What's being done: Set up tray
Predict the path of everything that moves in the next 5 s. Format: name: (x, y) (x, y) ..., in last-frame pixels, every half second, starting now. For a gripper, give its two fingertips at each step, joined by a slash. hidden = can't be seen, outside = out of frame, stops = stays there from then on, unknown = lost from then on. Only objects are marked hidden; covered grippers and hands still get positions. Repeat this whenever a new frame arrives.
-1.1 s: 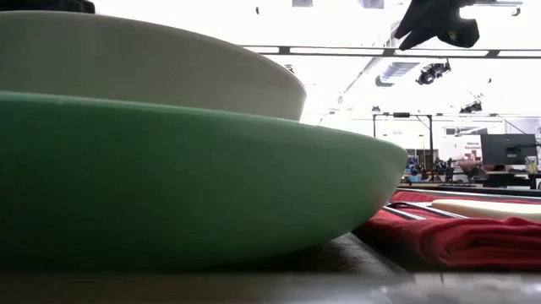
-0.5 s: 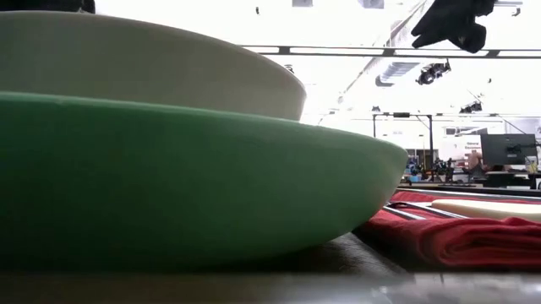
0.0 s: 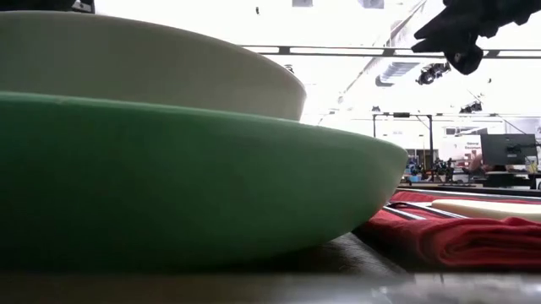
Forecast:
robot's left gripper: outside outside outside outside outside outside (104, 22)/(86, 18) (103, 20)/(85, 15) (114, 48)/(99, 45) (117, 57)/(103, 56) (117, 58)/(103, 56)
robot's right gripper: (413, 38)/(412, 47) (420, 48)/(419, 57) (421, 49)/(419, 58) (419, 60)/(417, 69) (430, 57)/(428, 66) (431, 62)/(429, 70) (433, 75)/(431, 83) (424, 84)/(422, 92) stops

